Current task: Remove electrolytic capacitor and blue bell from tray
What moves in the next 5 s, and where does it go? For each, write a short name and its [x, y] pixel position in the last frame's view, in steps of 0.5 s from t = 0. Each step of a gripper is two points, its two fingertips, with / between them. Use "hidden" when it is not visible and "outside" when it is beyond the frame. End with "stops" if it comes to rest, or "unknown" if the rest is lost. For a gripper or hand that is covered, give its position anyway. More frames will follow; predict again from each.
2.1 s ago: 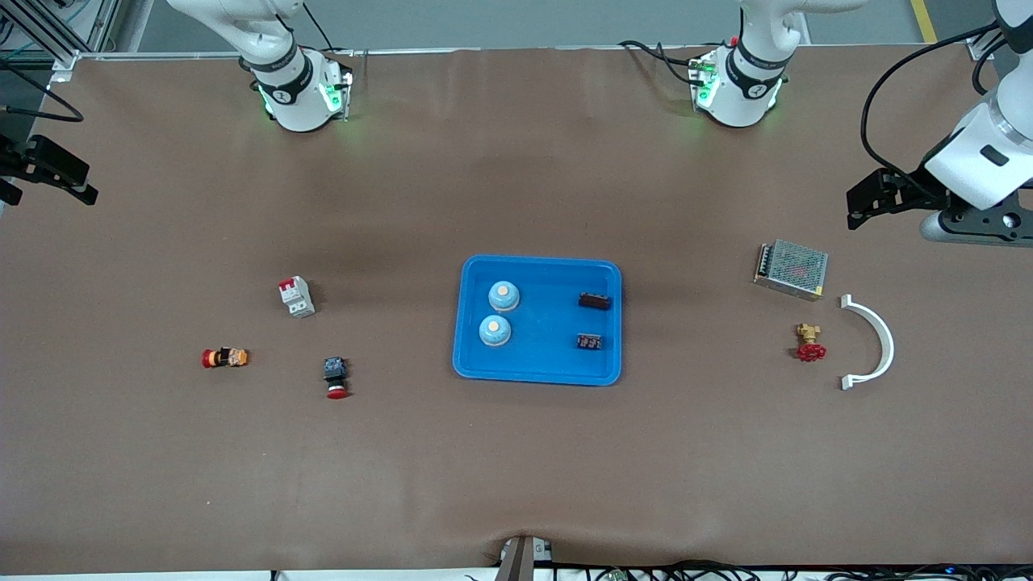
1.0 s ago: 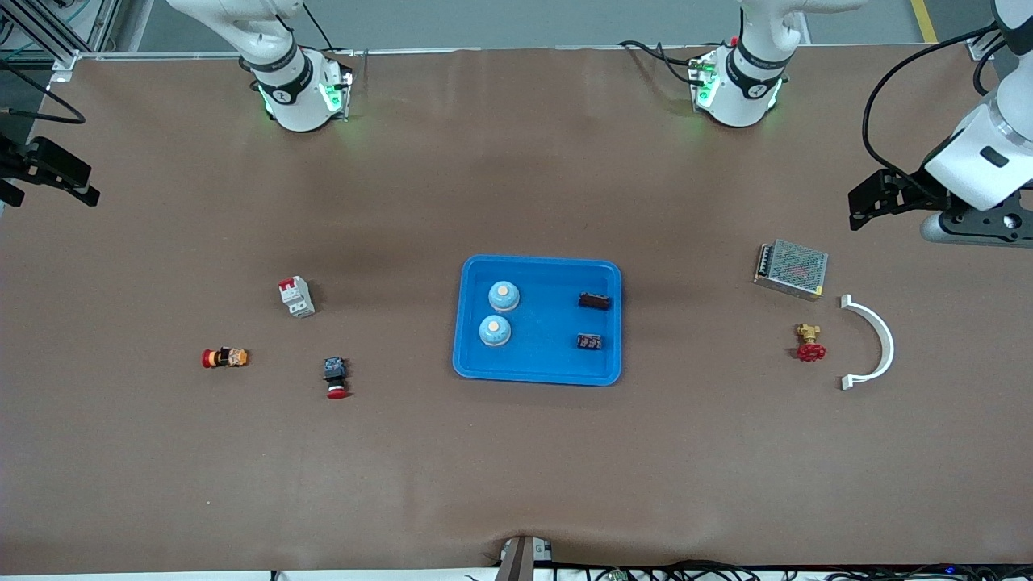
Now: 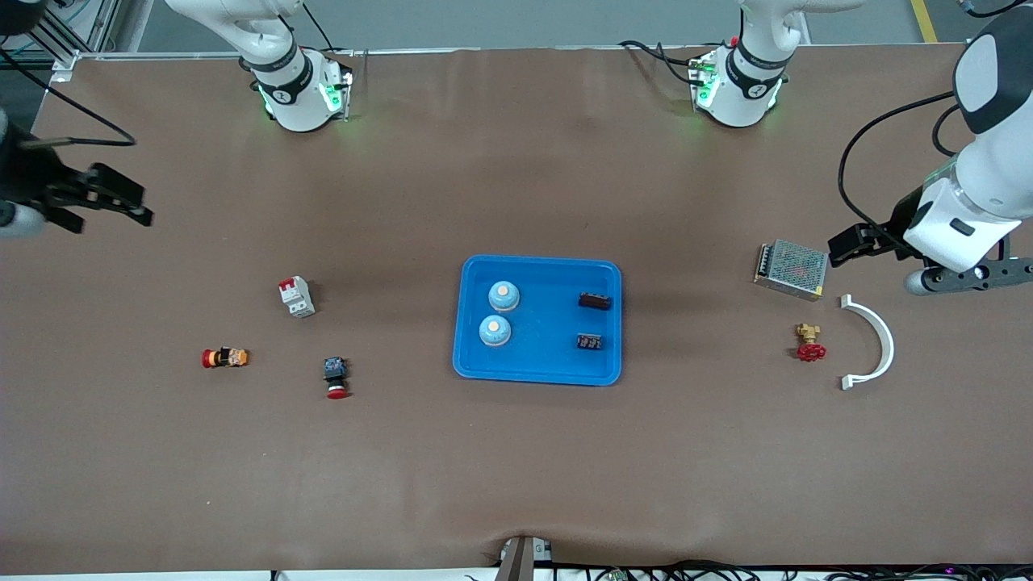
robot's left gripper: [835, 262]/[895, 255] [811, 270]/[859, 248] [752, 302]/[784, 267] [702, 323]/[725, 283] [669, 347]/[686, 303] [654, 355]/[663, 310] [635, 347]/[639, 303] [611, 346]/[615, 302] [596, 348]/[601, 306] stops
robot's right gripper: [84, 227]/[148, 221] [209, 269]/[266, 264] [307, 289]/[359, 287] [385, 290]/[434, 292] [425, 288]/[472, 293] [456, 277]/[501, 281] [471, 286]/[514, 288] [474, 286]/[516, 288] [480, 291]/[521, 292] stops

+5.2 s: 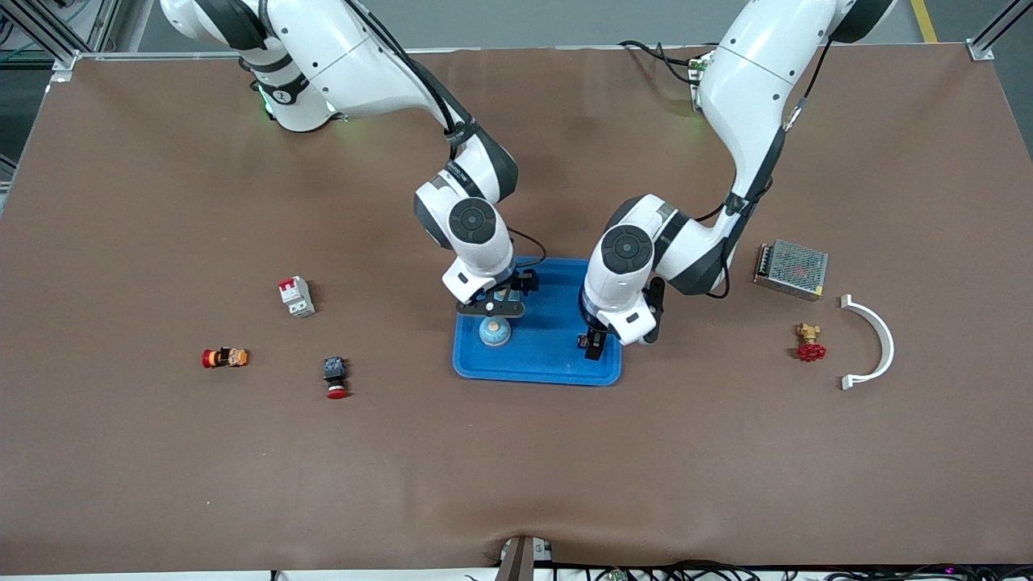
blue bell: [504, 295] [504, 295] [495, 296] [475, 298] [426, 303] [350, 314] [296, 335] [266, 365] [259, 385] [265, 393] [274, 391]
small black capacitor with markings: [589, 342] [589, 342] [589, 342] [589, 342] [589, 342] [588, 341] [592, 338] [633, 332] [695, 337] [732, 312] [734, 285]
robot's left gripper: [591, 350]/[598, 310] [591, 352]/[598, 312] [587, 358]/[594, 319] [587, 356]/[594, 322] [590, 349]/[594, 335] [587, 355]/[591, 341] [592, 338]/[600, 324] [646, 328]/[660, 318] [706, 340]/[723, 333] [737, 325]/[754, 322] [746, 295]/[763, 293]
robot's right gripper: [484, 291]/[524, 291] [490, 292]/[518, 293] [490, 295]/[517, 296] [478, 292]/[506, 293] [407, 294]/[440, 293] [326, 312]/[360, 306] [272, 332]/[306, 322] [243, 367]/[275, 354] [237, 392]/[268, 377] [245, 399]/[274, 383] [255, 395]/[281, 378]

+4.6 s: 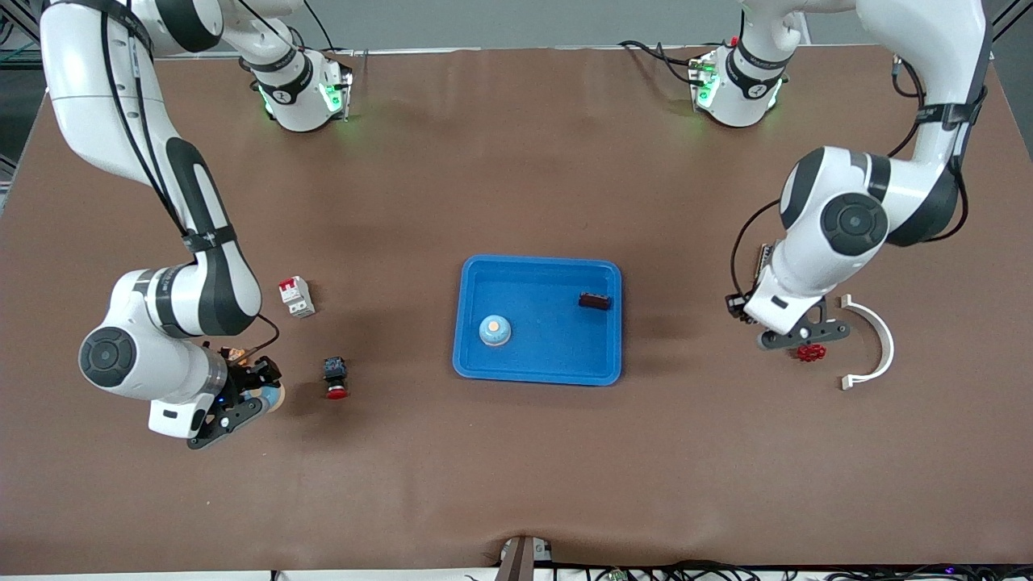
small black capacitor with markings: [738, 305] [733, 281] [720, 270] [713, 270] [713, 277] [714, 283] stops
robot's left gripper: [743, 316]/[760, 313] [738, 294]/[755, 293] [724, 282]/[740, 284] [715, 282]/[730, 284] [712, 286]/[726, 288] [710, 289]/[724, 291] [711, 290]/[725, 292] [710, 290]/[725, 292] [710, 290]/[725, 292] [699, 287]/[735, 292] [700, 292]/[740, 297]
robot's right gripper: [246, 401]/[274, 384] [257, 395]/[282, 378] [261, 396]/[286, 379] [265, 399]/[289, 381] [265, 401]/[290, 382] [247, 412]/[285, 386] [248, 402]/[290, 384] [301, 383]/[347, 376] [377, 351]/[424, 352] [430, 338]/[476, 343] [452, 334]/[497, 338]

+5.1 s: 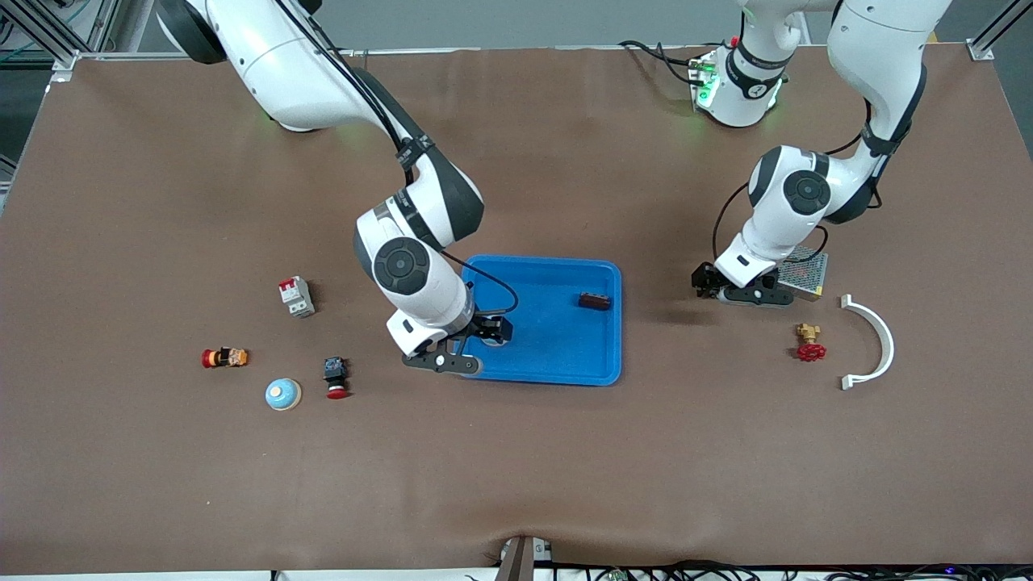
robot's left gripper: [701, 294]/[741, 297] [694, 307]/[732, 292] [677, 314]/[701, 283] [664, 315]/[677, 278] [639, 313]/[645, 273] [622, 314]/[625, 274] [610, 321]/[610, 281] [592, 313]/[597, 274] stops
robot's right gripper: [454, 334]/[500, 338] [459, 337]/[503, 340] [466, 337]/[509, 340] [472, 334]/[514, 336] [473, 336]/[515, 338] [472, 336]/[513, 338] [472, 336]/[513, 337] [474, 333]/[515, 335] stops

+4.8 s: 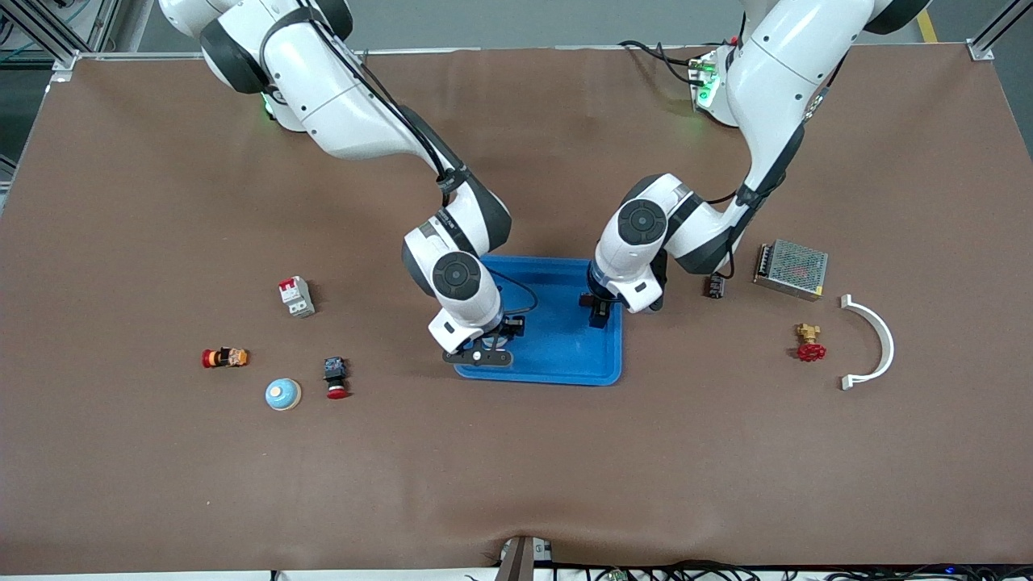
blue bell: hidden hidden hidden [249, 311] [205, 310] [173, 318] [184, 316] [205, 310] [221, 305] [230, 303] [237, 304]
dark cylindrical electrolytic capacitor: [596, 302] [596, 302] [596, 302] [594, 307] [594, 307] [595, 303] [611, 301] [637, 301] [684, 310] [719, 325] [718, 329]
robot's left gripper: [594, 319]/[599, 281] [594, 320]/[599, 282] [594, 321]/[599, 285] [597, 316]/[598, 302] [595, 314]/[597, 301] [598, 310]/[601, 295] [614, 298]/[621, 283] [647, 296]/[661, 286] [695, 311]/[713, 306] [727, 336]/[744, 334] [732, 341]/[749, 342]
robot's right gripper: [480, 333]/[509, 334] [468, 312]/[501, 313] [384, 309]/[420, 305] [262, 320]/[298, 305] [188, 321]/[223, 301] [155, 333]/[187, 310] [171, 330]/[200, 309] [194, 323]/[221, 303] [210, 316]/[236, 297] [216, 318]/[242, 299] [224, 316]/[249, 297]

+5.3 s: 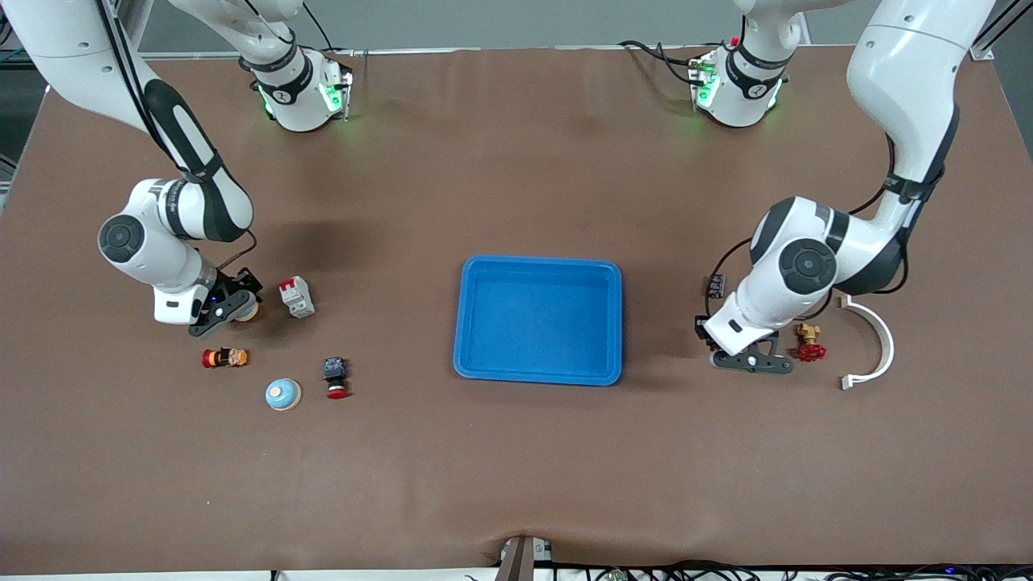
robot's right gripper: [230, 318]/[255, 300] [236, 320]/[260, 302] [226, 325]/[261, 299] [186, 319]/[227, 292] [166, 306]/[217, 286] [137, 259]/[197, 247] [57, 203]/[124, 199] [19, 190]/[88, 190] [12, 192]/[82, 196] stops

